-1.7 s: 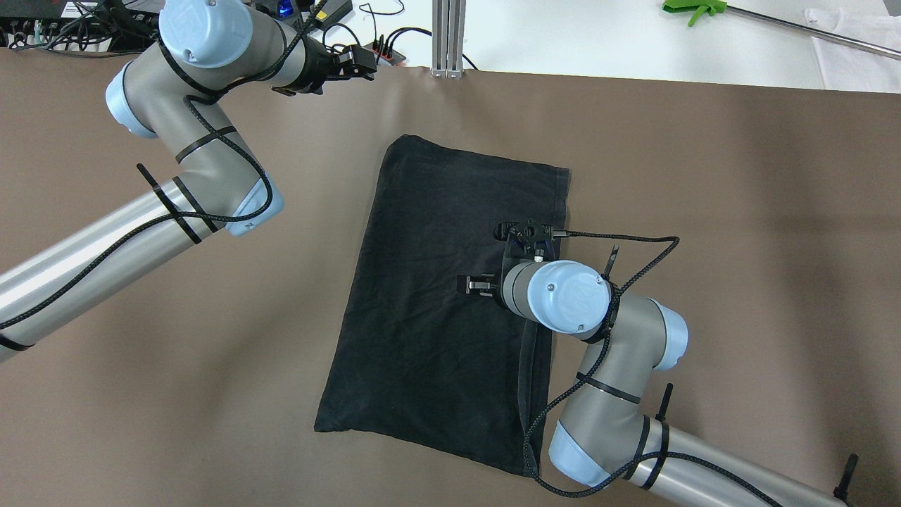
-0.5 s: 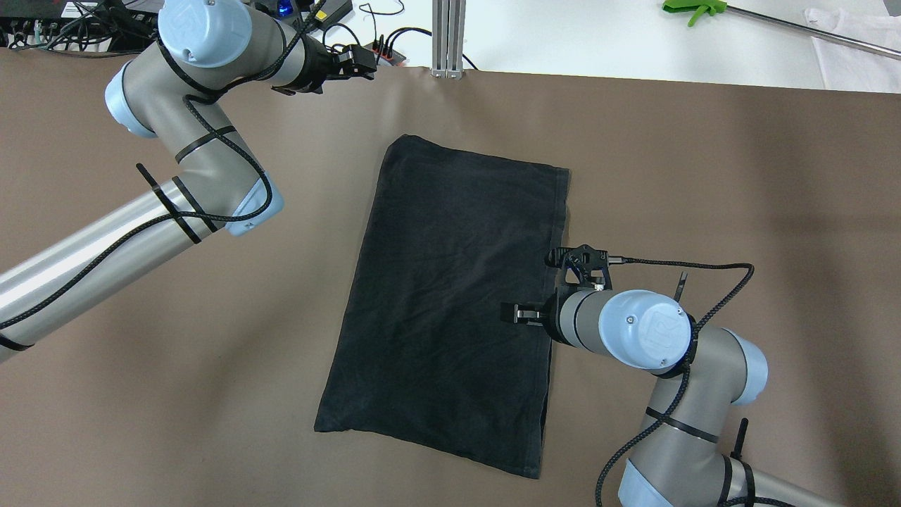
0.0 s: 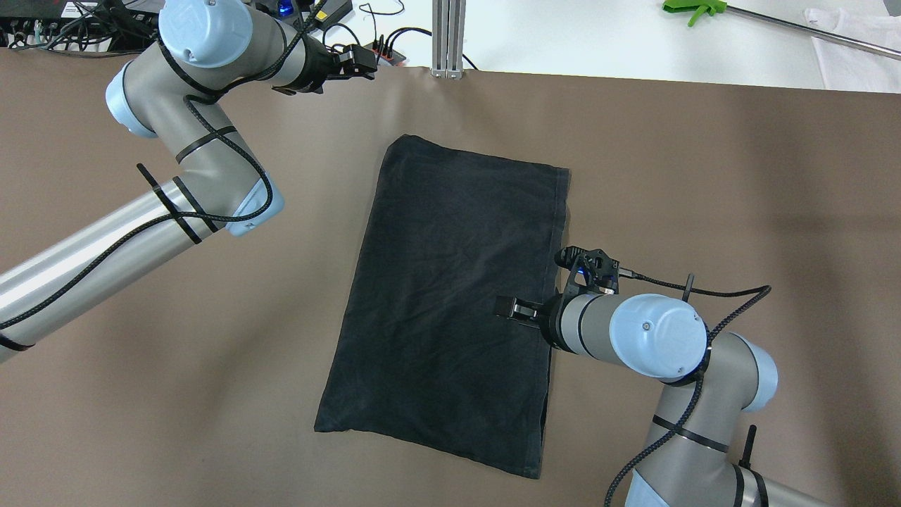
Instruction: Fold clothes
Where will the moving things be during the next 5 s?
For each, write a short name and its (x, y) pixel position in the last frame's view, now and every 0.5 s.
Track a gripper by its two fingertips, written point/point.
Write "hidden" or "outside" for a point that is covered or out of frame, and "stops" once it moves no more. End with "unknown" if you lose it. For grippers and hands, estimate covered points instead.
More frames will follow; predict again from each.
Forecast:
dark folded garment: (450, 306) (450, 306) (450, 306) (450, 306) (450, 304) (451, 298) (453, 291) stops
robot's left gripper: (323, 86)/(370, 73) (317, 80)/(365, 67) (312, 79)/(359, 66) (310, 81)/(357, 68) (309, 82)/(357, 70) (313, 86)/(360, 74) (329, 105)/(374, 87) (336, 199)/(378, 171) (340, 304)/(380, 273) (328, 373)/(364, 345) (320, 396)/(358, 370)
robot's right gripper: (498, 319)/(544, 337) (484, 368)/(524, 393) (482, 414)/(523, 436) (478, 433)/(519, 453) (462, 412)/(499, 431) (479, 399)/(484, 401) (486, 378)/(487, 379) (494, 366)/(495, 367) stops

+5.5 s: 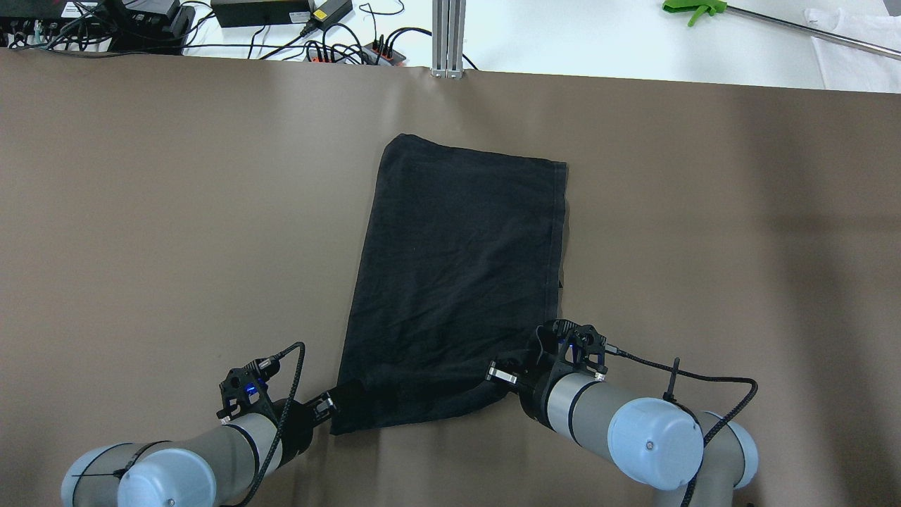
dark folded garment: (455, 286) (455, 286) (455, 286) (453, 296) (450, 315) (448, 330) (449, 310) (450, 286) (451, 278) (452, 272) (452, 270)
robot's left gripper: (322, 409)/(361, 385) (323, 414)/(361, 392) (337, 417)/(360, 404) (361, 410)/(362, 410) (364, 412)/(366, 411) (364, 414)/(365, 413) (341, 347)/(342, 347) (345, 280)/(347, 279) (375, 244)/(375, 243) (376, 229)/(377, 229) (386, 223)/(387, 222)
robot's right gripper: (492, 369)/(494, 369) (492, 369)/(494, 369) (494, 369)/(496, 370) (495, 370)/(497, 371) (492, 405)/(494, 406) (486, 440)/(488, 441) (496, 363)/(497, 364) (495, 306)/(497, 306) (491, 268)/(493, 269) (494, 247)/(495, 248) (496, 244)/(498, 245)

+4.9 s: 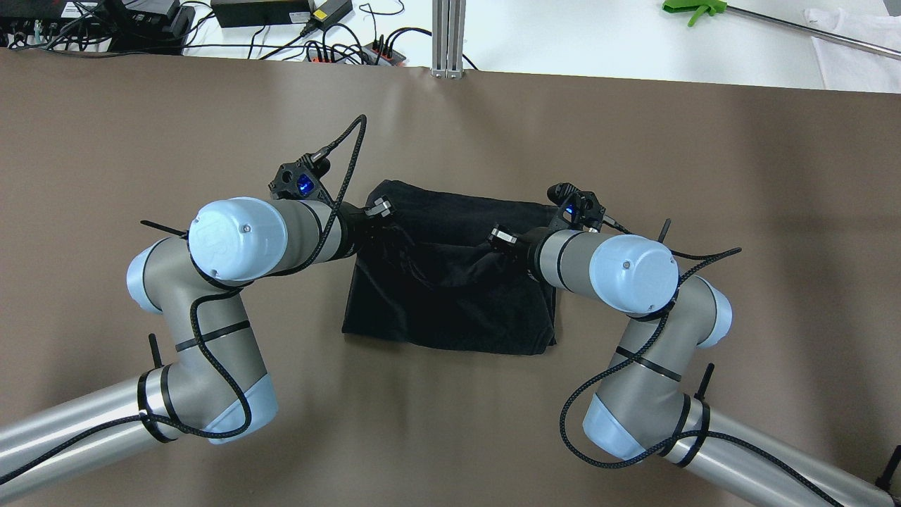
robot's left gripper: (385, 225)/(386, 224) (378, 213)/(385, 208) (337, 195)/(375, 169) (301, 172)/(343, 141) (272, 161)/(316, 133) (268, 161)/(312, 133) (262, 165)/(306, 138) (228, 131)/(272, 103) (119, 94)/(175, 81) outside/(34, 89) outside
robot's right gripper: (496, 244)/(497, 245) (495, 227)/(515, 239) (496, 210)/(536, 234) (478, 227)/(521, 245) (461, 234)/(505, 244) (483, 223)/(526, 231) (508, 198)/(551, 206) (599, 146)/(645, 144) (777, 141)/(824, 119) outside outside

